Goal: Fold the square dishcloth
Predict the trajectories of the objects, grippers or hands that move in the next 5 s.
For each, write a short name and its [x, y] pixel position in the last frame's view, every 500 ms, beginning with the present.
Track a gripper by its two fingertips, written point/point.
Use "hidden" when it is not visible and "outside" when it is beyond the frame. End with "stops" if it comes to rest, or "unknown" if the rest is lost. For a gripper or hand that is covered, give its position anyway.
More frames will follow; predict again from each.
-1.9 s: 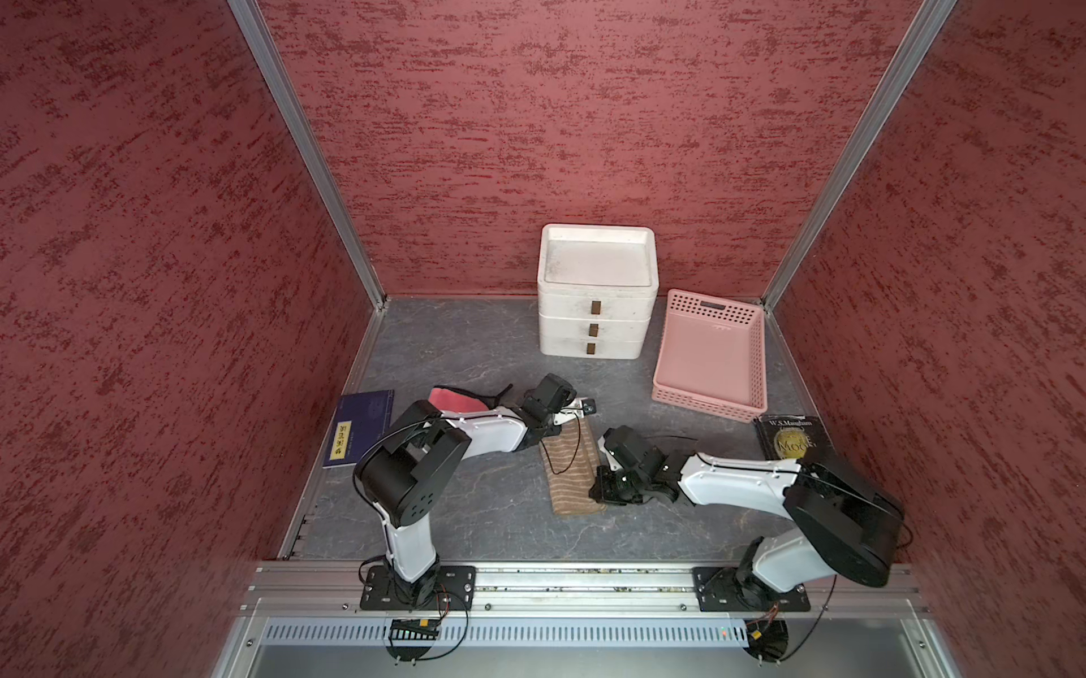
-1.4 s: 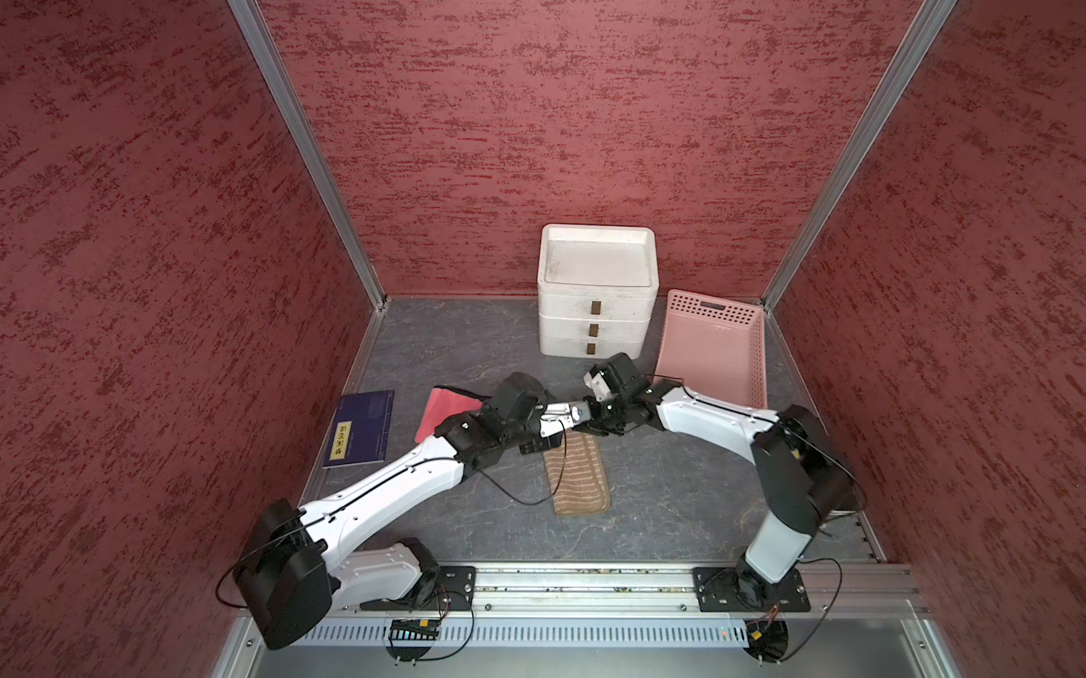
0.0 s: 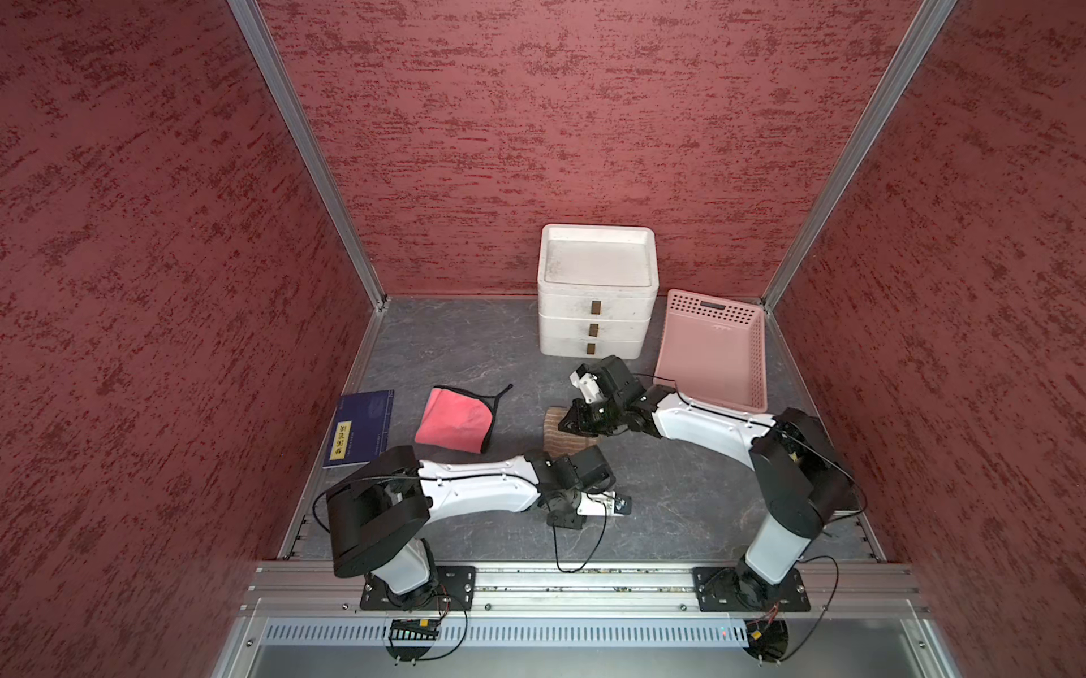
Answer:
brown striped dishcloth: [570, 456] [562, 475] [555, 495] [555, 490] [558, 467] [560, 452] [559, 455] [555, 471] [550, 481] [551, 477] [551, 470]
robot's left gripper: [580, 502]/[579, 511] [565, 509]/[564, 519] [555, 513]/[552, 528] [552, 536]/[542, 569] [555, 512]/[549, 542] [553, 492]/[548, 519] [559, 494]/[557, 500] [549, 516]/[548, 518] [541, 509]/[541, 511] [549, 482]/[548, 484] [556, 454]/[554, 460]
robot's right gripper: [559, 428]/[561, 428] [561, 495]/[563, 495] [571, 468]/[572, 468] [565, 459]/[566, 460] [564, 446]/[565, 447] [568, 437]/[569, 437] [568, 439]/[568, 439] [560, 458]/[561, 458] [572, 464]/[573, 464] stops

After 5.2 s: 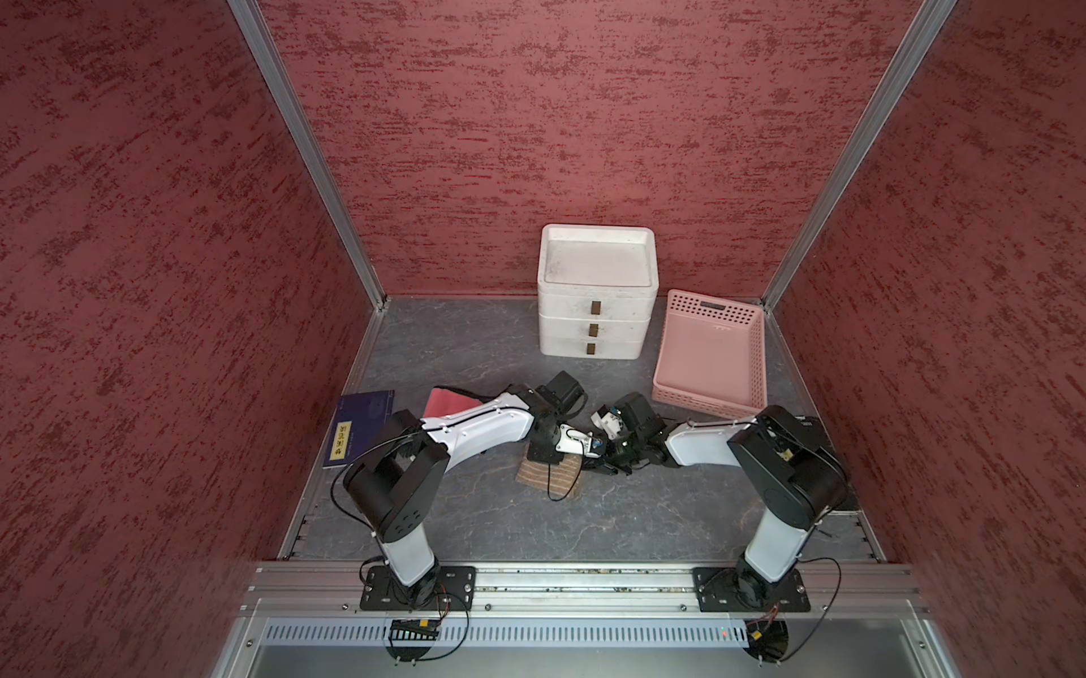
robot's left gripper: [559, 444]/[557, 458] [545, 392]/[548, 423] [536, 426]/[541, 444] [539, 424]/[545, 438] [495, 361]/[525, 390] [435, 386]/[474, 391] [439, 384]/[479, 390] [440, 395]/[480, 401] [422, 363]/[463, 364] [426, 373]/[466, 373] [427, 373]/[466, 373]
robot's right gripper: [578, 467]/[579, 467] [580, 449]/[585, 451] [562, 473]/[565, 474] [553, 481]/[553, 482] [551, 434]/[579, 433] [685, 380]/[733, 387] [705, 385]/[751, 395] [703, 399]/[747, 406] [693, 382]/[736, 383] stops

